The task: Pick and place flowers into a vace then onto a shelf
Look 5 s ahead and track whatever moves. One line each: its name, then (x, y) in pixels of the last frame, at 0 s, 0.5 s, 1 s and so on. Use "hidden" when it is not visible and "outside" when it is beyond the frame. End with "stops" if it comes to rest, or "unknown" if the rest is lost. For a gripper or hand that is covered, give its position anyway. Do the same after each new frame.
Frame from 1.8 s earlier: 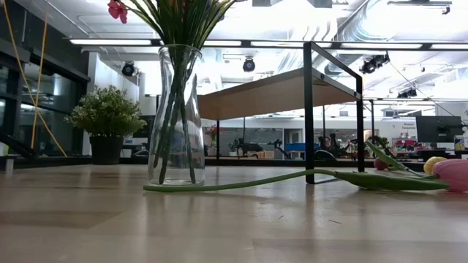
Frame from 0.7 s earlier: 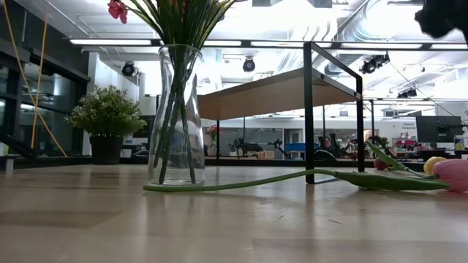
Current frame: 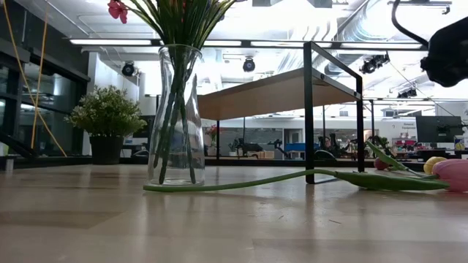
yellow tulip: (446, 167) (446, 167) (446, 167) (446, 167) (446, 167) (441, 166) (438, 166) hidden (463, 148) (454, 109) (436, 36)

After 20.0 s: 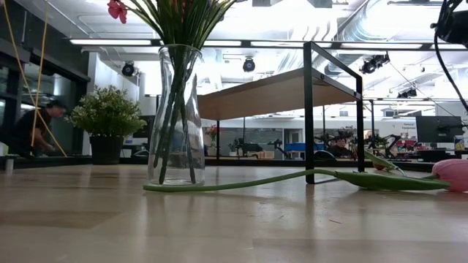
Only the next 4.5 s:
yellow tulip: (184, 35) (182, 50) (180, 66) (180, 70) stops

